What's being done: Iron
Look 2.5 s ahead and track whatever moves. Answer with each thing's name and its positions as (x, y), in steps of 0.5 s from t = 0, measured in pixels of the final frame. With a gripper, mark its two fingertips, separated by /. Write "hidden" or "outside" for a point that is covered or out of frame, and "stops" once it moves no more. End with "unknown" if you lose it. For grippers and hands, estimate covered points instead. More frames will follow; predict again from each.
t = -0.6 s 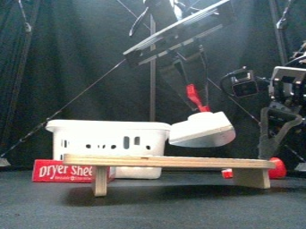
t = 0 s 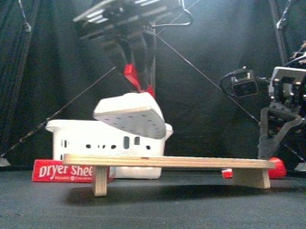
white toy iron with red handle: (131, 111) (125, 120) (119, 129) (132, 135) (171, 138) (210, 141)
left gripper: (133, 88)/(144, 90) (126, 99)/(138, 99) (119, 110)/(132, 108) (131, 118)/(144, 115) (168, 122)/(181, 118) (206, 126)/(219, 120)

